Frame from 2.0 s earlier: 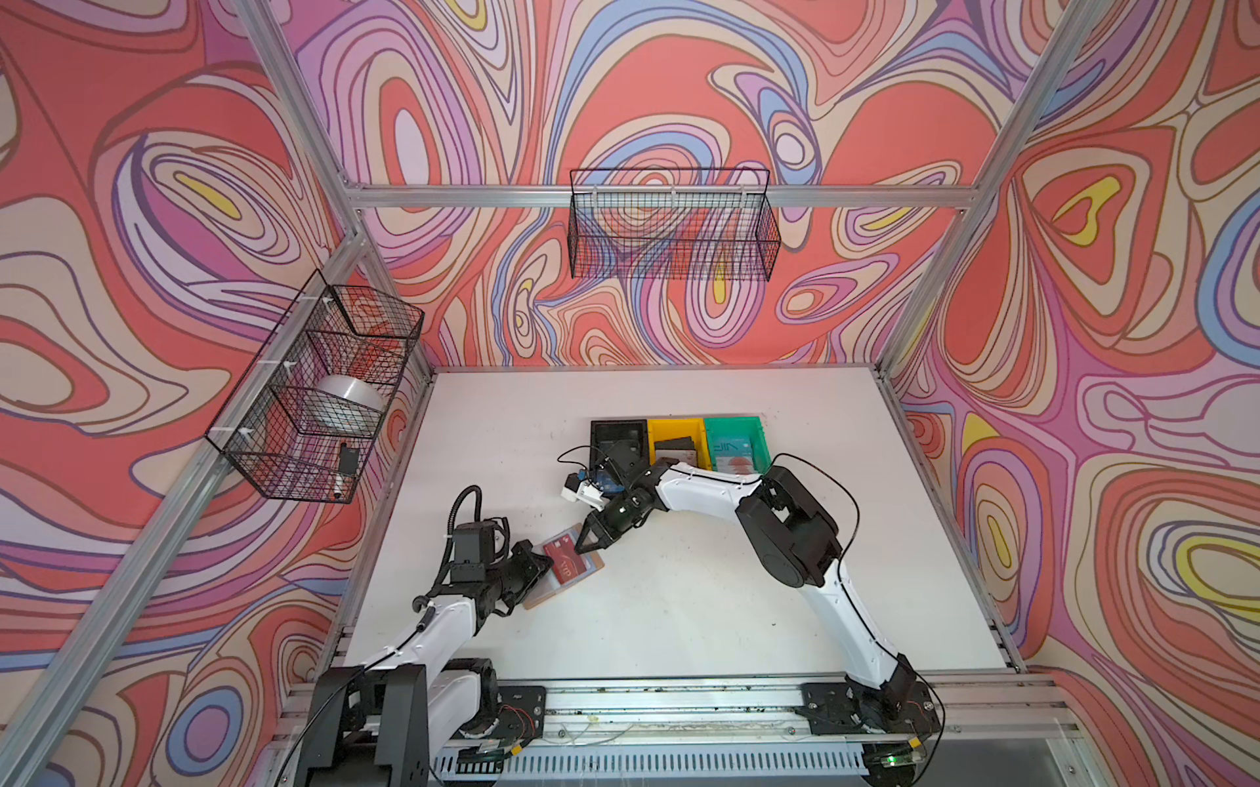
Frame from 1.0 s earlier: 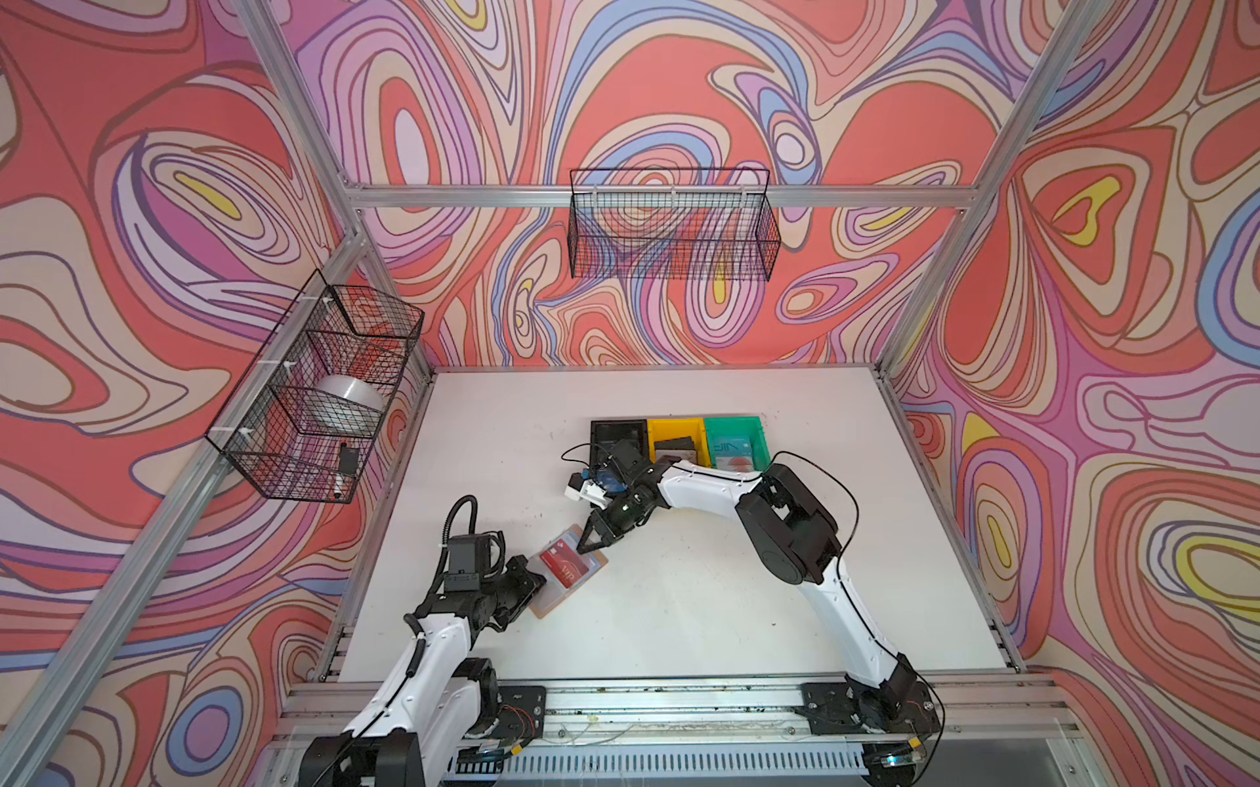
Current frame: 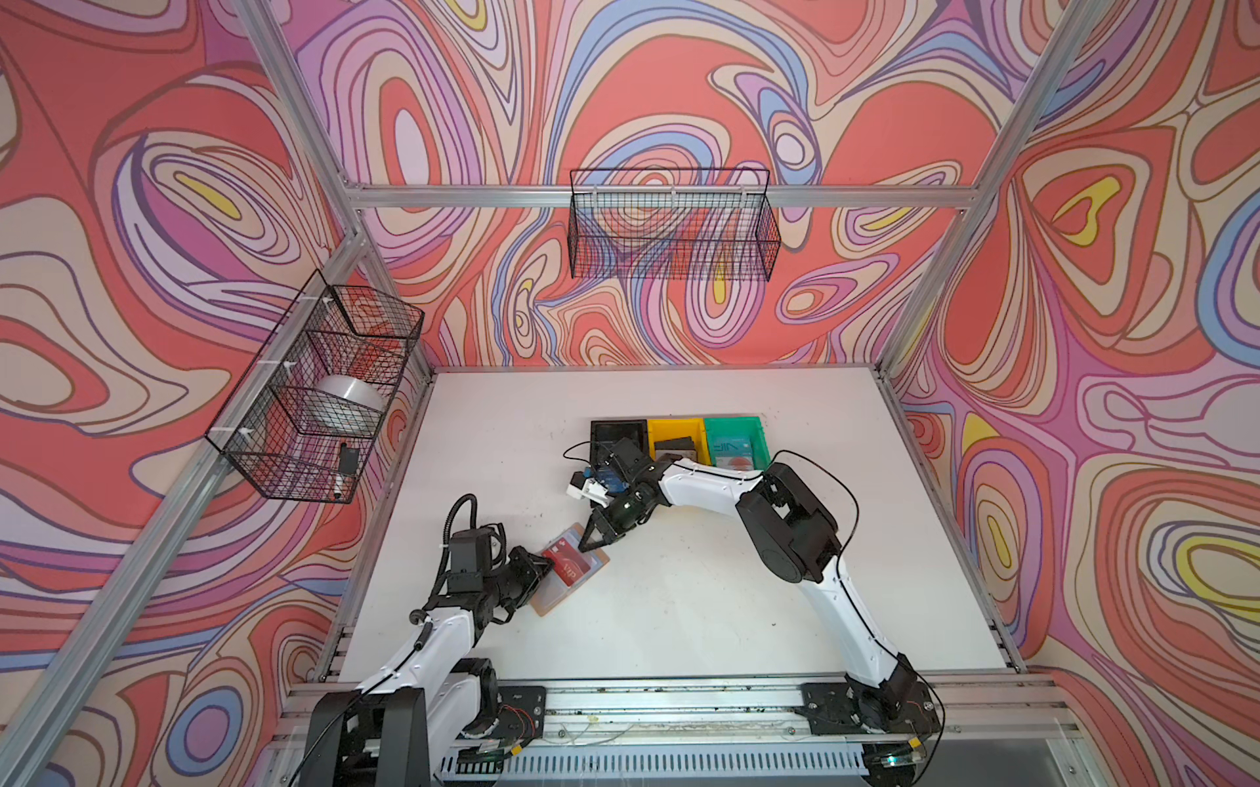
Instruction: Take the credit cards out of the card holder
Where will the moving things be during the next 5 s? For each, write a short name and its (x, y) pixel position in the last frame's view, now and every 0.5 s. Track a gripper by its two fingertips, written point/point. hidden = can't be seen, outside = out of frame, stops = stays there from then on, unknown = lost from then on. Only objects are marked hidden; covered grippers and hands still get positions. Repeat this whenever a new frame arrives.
red credit card: (563, 563) (565, 561) (561, 565) (559, 566) (557, 567) (570, 534) (573, 524) (571, 521) (568, 518) (565, 517) (576, 510)
robot's left gripper: (550, 567)/(553, 562) (554, 560)/(554, 560) (550, 566)/(550, 566) (540, 564)/(540, 564) (545, 563)/(545, 563) (562, 534)/(562, 534) (561, 522)/(561, 522) (559, 524)/(559, 524) (557, 526)/(557, 526) (556, 529)/(556, 529) (558, 541)/(560, 537)
robot's right gripper: (582, 549)/(582, 549) (582, 549)/(582, 549) (583, 549)/(583, 548) (585, 548)/(585, 547) (590, 542)/(595, 540) (592, 527)/(598, 525) (592, 533)/(596, 533) (587, 527)/(588, 527) (583, 521)/(584, 521) (579, 515)/(580, 515) (579, 502)/(579, 502)

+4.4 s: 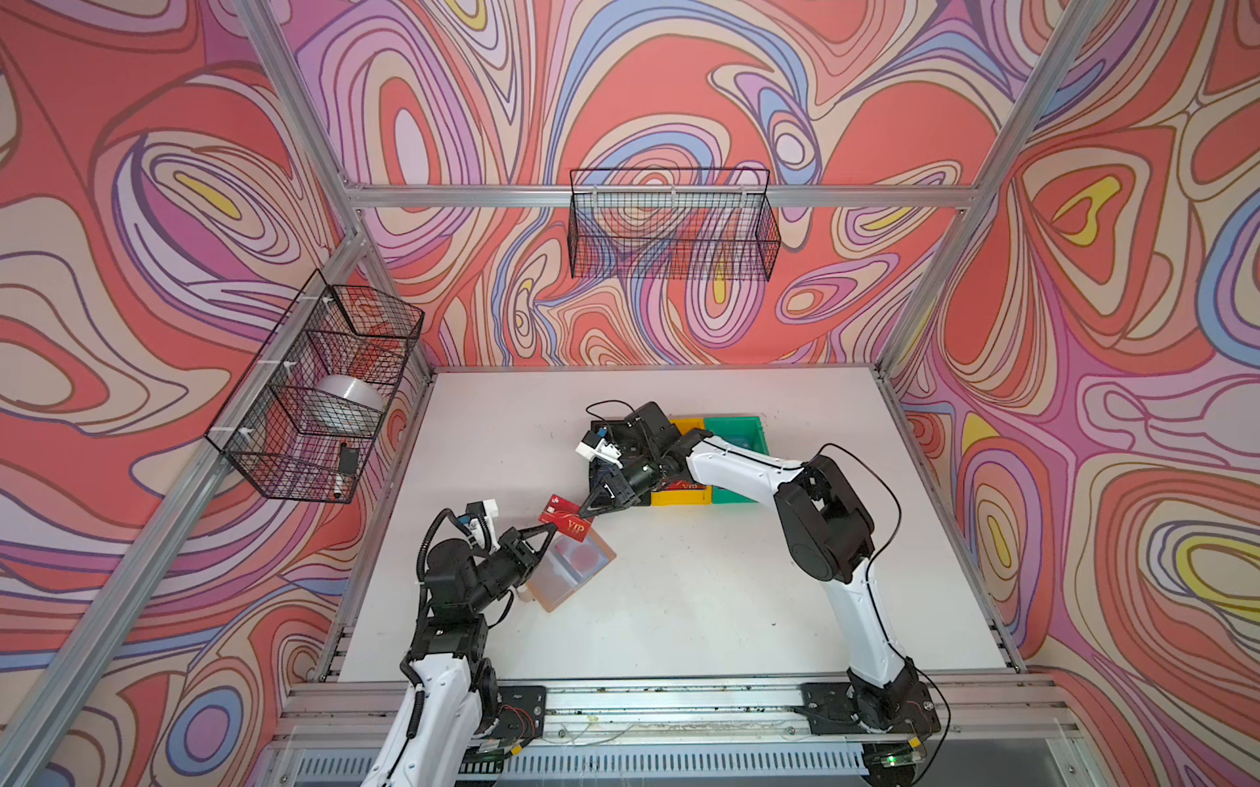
red credit card: (565, 517) (565, 514) (622, 496) (655, 484) (681, 474) (679, 476) (679, 476) (679, 476) hidden hidden hidden
robot's left gripper: (556, 528)/(556, 528) (558, 535)/(559, 533) (559, 550)/(562, 545) (560, 551)/(563, 546) (559, 552)/(563, 546) (559, 554)/(562, 548) (559, 554)/(562, 549) (558, 556)/(562, 550) (548, 575)/(551, 569) (546, 590)/(550, 584) (551, 577)/(555, 572)
robot's right gripper: (579, 515)/(580, 515) (577, 506)/(578, 506) (632, 488)/(632, 488) (694, 456)/(694, 455) (692, 462)/(692, 462) (687, 471)/(687, 471) (685, 474)/(686, 472) (685, 442)/(690, 434) (609, 515)/(611, 511) (603, 538)/(603, 538) (598, 537)/(599, 536)

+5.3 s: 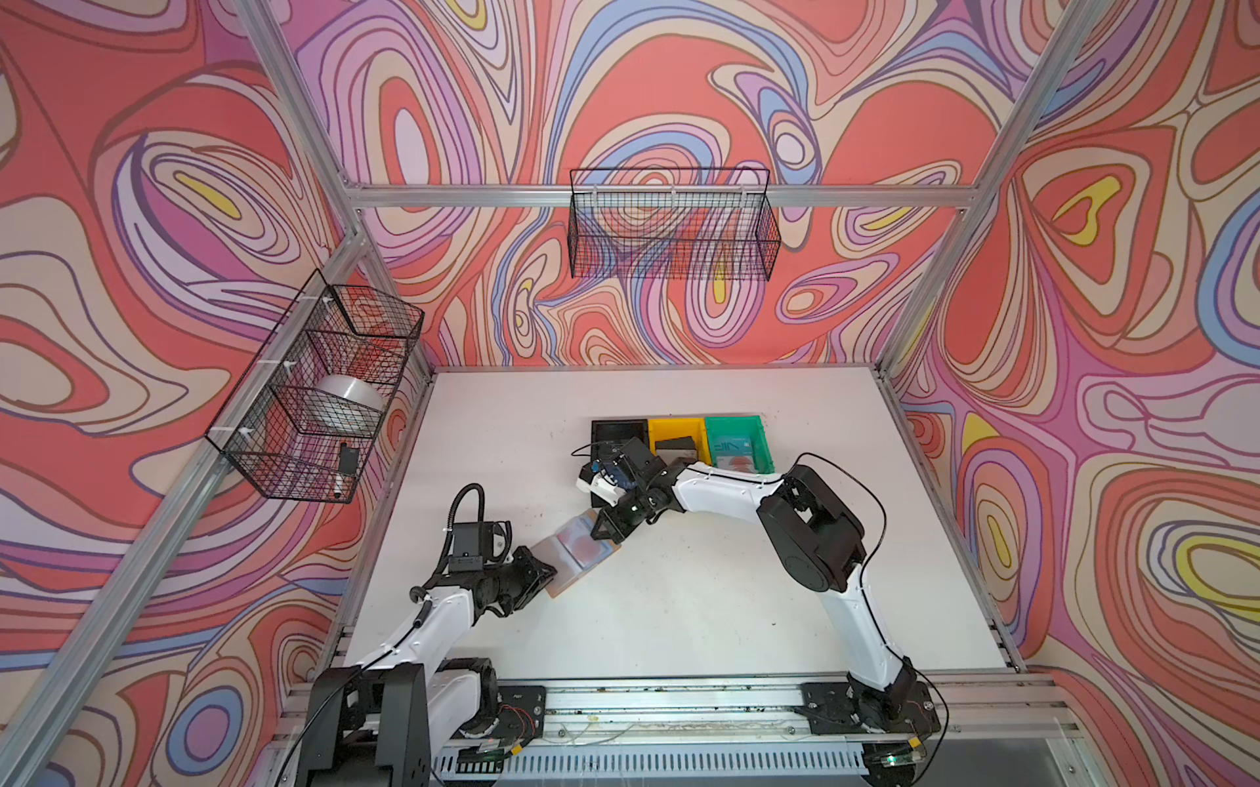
robot's right gripper: (593, 537)/(594, 537) (597, 534)/(597, 534) (598, 533)/(599, 533) (601, 532)/(602, 531) (601, 533)/(602, 533) (599, 536)/(599, 536) (597, 538)/(597, 537) (577, 549)/(577, 549) (563, 560)/(563, 559) (570, 564)/(570, 564) (606, 528)/(607, 527)

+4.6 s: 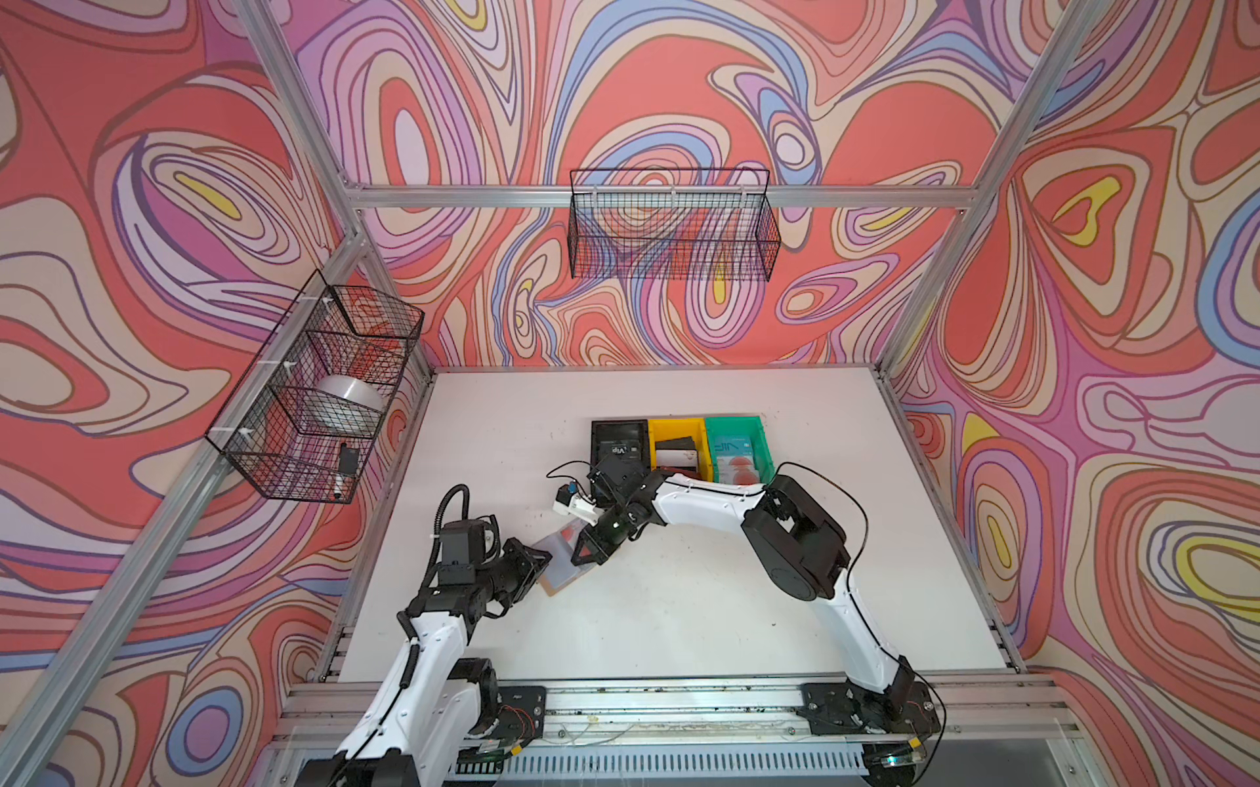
robot's left gripper: (547, 561)/(550, 555) (554, 558)/(557, 552) (560, 555)/(563, 549) (562, 551)/(565, 546) (563, 549)/(566, 544) (564, 548)/(567, 543) (566, 546)/(568, 544) (569, 542)/(569, 542) (569, 543)/(569, 543) (569, 549)/(569, 549) (566, 553)/(566, 553)
robot's right gripper: (574, 561)/(575, 561) (607, 528)/(608, 528) (603, 530)/(604, 530) (599, 531)/(600, 531) (597, 536)/(598, 535) stops

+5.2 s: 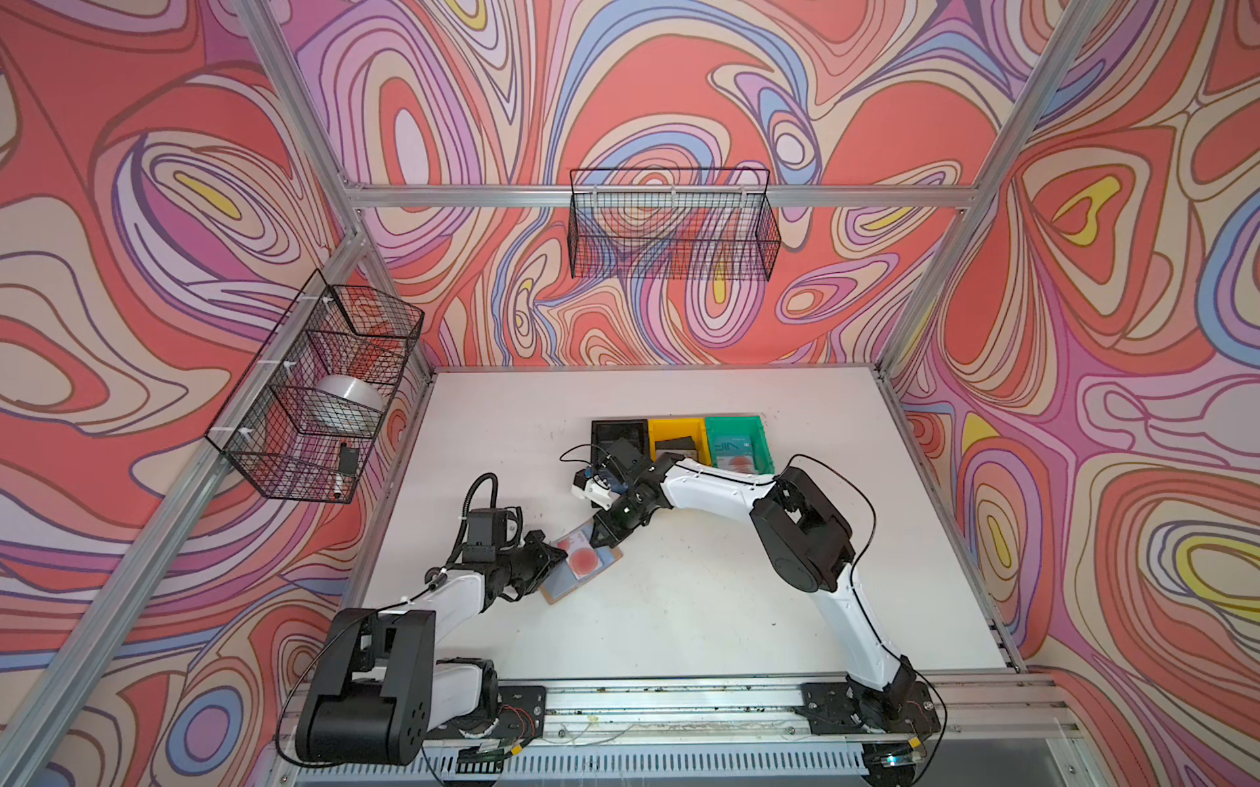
tan card holder: (577, 561) (577, 564) (575, 568) (573, 571) (575, 566) (577, 563) (579, 563) (587, 560) (597, 556) stops
white card with red circle: (581, 559) (577, 565) (572, 572) (571, 575) (575, 570) (576, 568) (573, 570) (571, 575) (568, 579) (577, 565) (610, 529)
robot's left gripper: (565, 556)/(565, 556) (562, 562)/(562, 562) (555, 573)/(555, 573) (556, 575)/(556, 575) (559, 567)/(559, 567) (560, 562)/(560, 562) (557, 566)/(557, 566) (551, 571)/(551, 571) (551, 579)/(551, 579) (558, 561)/(558, 561) (604, 517)/(604, 517)
robot's right gripper: (593, 544)/(594, 544) (592, 545)/(593, 544) (591, 541)/(591, 541) (597, 539)/(598, 538) (603, 552)/(603, 552) (608, 557)/(608, 556) (610, 555)/(611, 554) (611, 552)/(612, 551) (626, 531)/(627, 531) (642, 509)/(649, 506) (642, 496)/(650, 495)

